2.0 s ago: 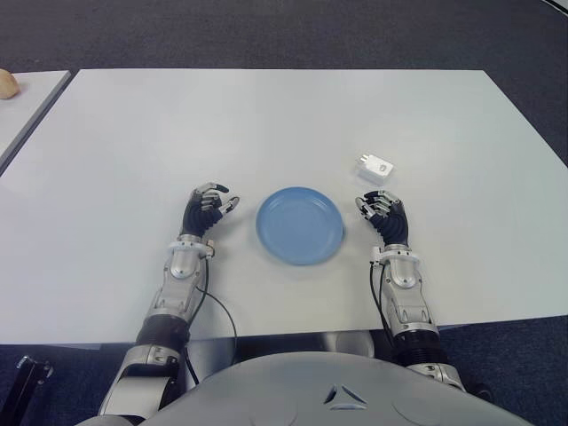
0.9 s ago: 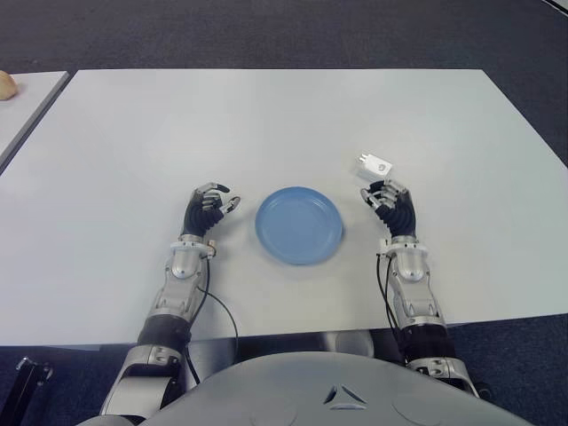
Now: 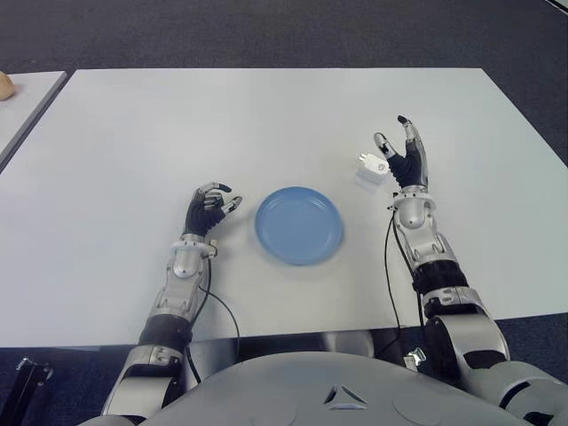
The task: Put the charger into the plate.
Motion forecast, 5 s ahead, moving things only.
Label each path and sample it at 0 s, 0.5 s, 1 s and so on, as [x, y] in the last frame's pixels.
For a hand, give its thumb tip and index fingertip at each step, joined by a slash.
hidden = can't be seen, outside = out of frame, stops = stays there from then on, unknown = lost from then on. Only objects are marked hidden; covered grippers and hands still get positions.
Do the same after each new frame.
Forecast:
right robot hand: [376, 135]/[399, 117] [371, 131]/[391, 122] [364, 151]/[384, 141] [359, 160]/[377, 151] [356, 169]/[375, 157] [351, 180]/[375, 161] [351, 181]/[376, 162] [351, 182]/[377, 162] [352, 182]/[378, 163] [357, 181]/[386, 163] [364, 180]/[394, 163]

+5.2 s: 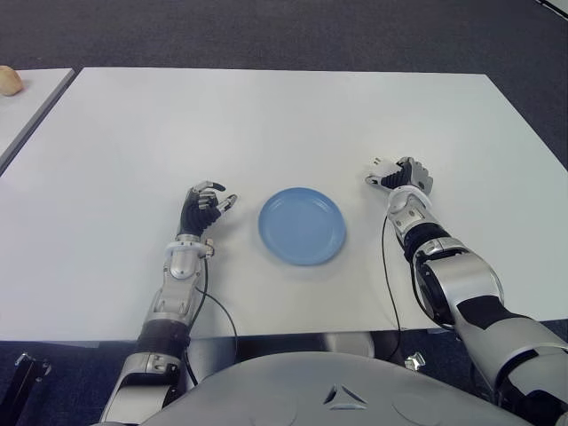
white charger: [385, 170] [387, 171] [385, 170] [365, 150] [339, 157] [313, 169] [295, 200] [290, 223] [292, 225] stops
right robot hand: [367, 179]/[397, 163] [366, 178]/[398, 164] [362, 175]/[395, 162] [341, 159]/[374, 139] [317, 170]/[346, 143] [294, 187]/[316, 152] [283, 220]/[292, 180] [286, 244]/[283, 200] [289, 246]/[278, 198] [291, 248]/[274, 196] [284, 241]/[275, 196]

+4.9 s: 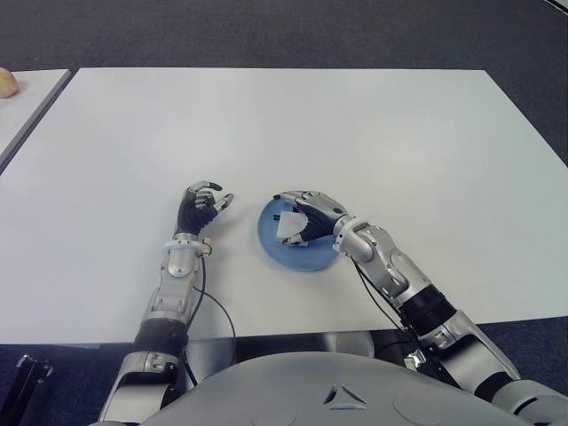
right robot hand: [284, 242]/[274, 197] [280, 234]/[279, 191] [280, 218]/[288, 166] [291, 203]/[315, 146] [325, 182]/[367, 134] [351, 181]/[372, 164] [357, 184]/[371, 177] [356, 191]/[365, 188] stops

